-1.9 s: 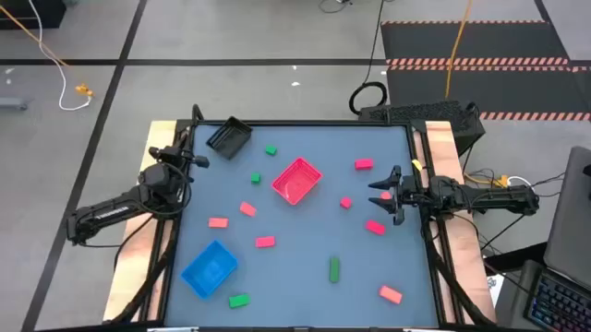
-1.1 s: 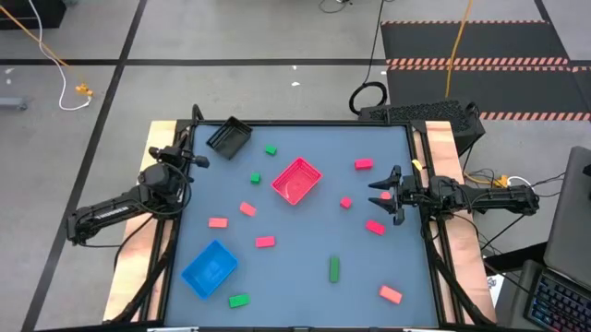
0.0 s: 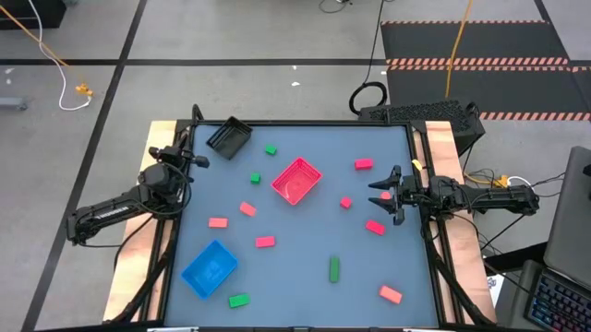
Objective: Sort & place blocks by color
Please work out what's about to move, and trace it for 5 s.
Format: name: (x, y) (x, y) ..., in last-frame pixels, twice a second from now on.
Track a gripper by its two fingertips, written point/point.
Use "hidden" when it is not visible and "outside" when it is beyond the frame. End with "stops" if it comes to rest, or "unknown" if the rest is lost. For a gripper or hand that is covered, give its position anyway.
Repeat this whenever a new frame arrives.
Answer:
robot's left gripper: (189, 134)/(191, 135) (189, 134)/(191, 135) (196, 136)/(197, 136) (226, 164)/(226, 165) (228, 172)/(228, 174) (239, 182)/(239, 184) (251, 184)/(255, 199) (257, 193)/(259, 210) (270, 185)/(273, 202) (269, 181)/(273, 198) (275, 164)/(281, 181)
robot's right gripper: (368, 200)/(368, 189) (368, 200)/(368, 189) (368, 200)/(368, 189) (368, 200)/(368, 189) (368, 202)/(368, 190) (368, 202)/(368, 190) (374, 191)/(373, 179) (374, 191)/(374, 179) (375, 190)/(374, 178) (375, 188)/(375, 176) (378, 158)/(384, 146)

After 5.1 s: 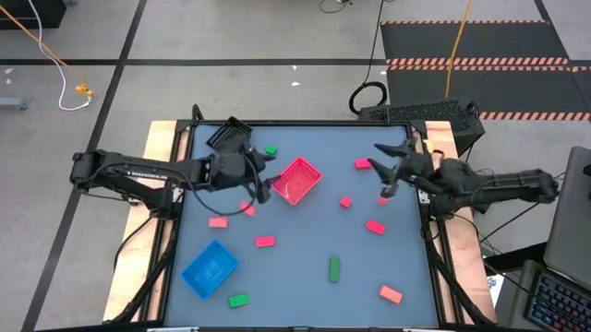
robot's left gripper: (277, 157)/(284, 174) (271, 158)/(277, 175) (274, 152)/(282, 169) (275, 151)/(283, 167) (272, 158)/(278, 176) (252, 182)/(256, 199) (244, 189)/(244, 206) (246, 199)/(245, 215) (248, 201)/(245, 217) (247, 205)/(246, 212) (246, 173)/(245, 180)
robot's right gripper: (367, 159)/(373, 146) (334, 173)/(339, 161) (321, 164)/(326, 151) (316, 170)/(321, 156) (317, 171)/(322, 158) (317, 170)/(322, 157) (317, 169)/(322, 155) (318, 164)/(323, 151) stops

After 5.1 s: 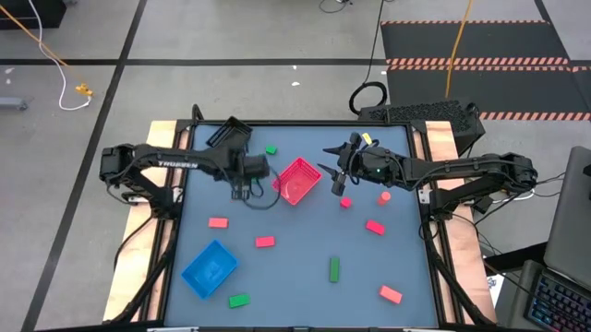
robot's left gripper: (246, 165)/(246, 172) (216, 123)/(221, 128) (218, 129)/(223, 133) (220, 127)/(233, 142) (247, 156)/(257, 170) (252, 171)/(257, 185) (255, 166)/(254, 181) (257, 170)/(255, 185) stops

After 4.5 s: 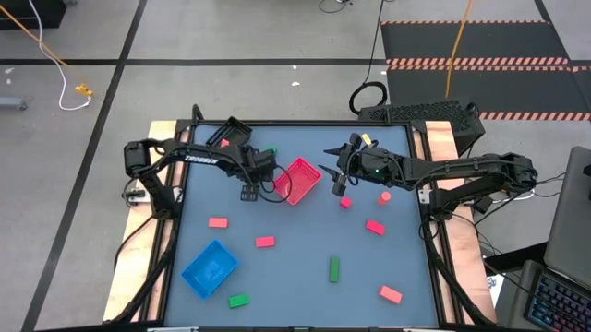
robot's left gripper: (256, 172)/(255, 187) (257, 174)/(256, 187) (253, 178)/(253, 185) (258, 166)/(259, 173) (278, 161)/(279, 168) (289, 172)/(290, 179) (287, 165)/(291, 185) (270, 195)/(273, 212) (273, 214)/(275, 232) (271, 219)/(274, 234) (266, 231)/(267, 245)

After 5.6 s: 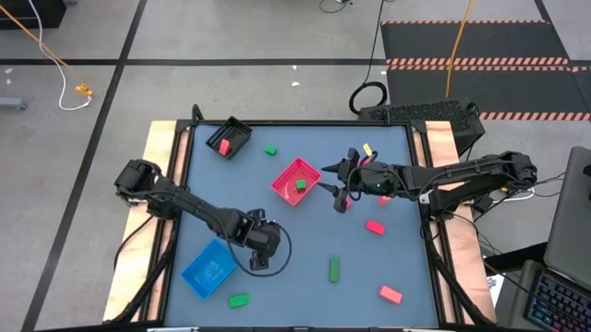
pink rectangular block: hidden (265, 242) hidden hidden hidden (222, 271) (212, 272) hidden (211, 270) stops
robot's left gripper: (268, 234)/(269, 249) (265, 233)/(266, 246) (270, 237)/(271, 244) (257, 237)/(257, 244) (240, 249)/(242, 257) (218, 266)/(221, 274) (205, 263)/(213, 276) (207, 261)/(217, 284) (230, 241)/(237, 260) (254, 206)/(258, 218) (283, 185)/(285, 196)
robot's right gripper: (318, 183)/(322, 170) (318, 183)/(322, 170) (318, 183)/(322, 170) (319, 184)/(323, 171) (315, 177)/(320, 163) (313, 169)/(318, 155) (313, 168)/(318, 154) (306, 177)/(310, 164) (303, 191)/(306, 177) (310, 204)/(311, 190) (321, 203)/(322, 188)

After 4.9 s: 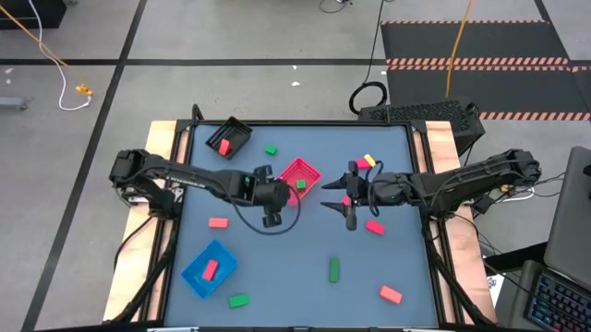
robot's left gripper: (281, 191)/(282, 201) (292, 169)/(293, 181) (282, 128)/(283, 139) (298, 149)/(298, 158) (294, 151)/(296, 160) (294, 152)/(296, 161) (293, 154)/(294, 163) (294, 148)/(297, 156) stops
robot's right gripper: (321, 203)/(323, 189) (323, 191)/(324, 177) (323, 161)/(328, 147) (334, 143)/(342, 131) (340, 134)/(350, 125) (354, 143)/(364, 135) (368, 169)/(377, 161) (368, 175)/(376, 167) (371, 193)/(378, 184) (382, 198)/(390, 190) (383, 197)/(391, 189)

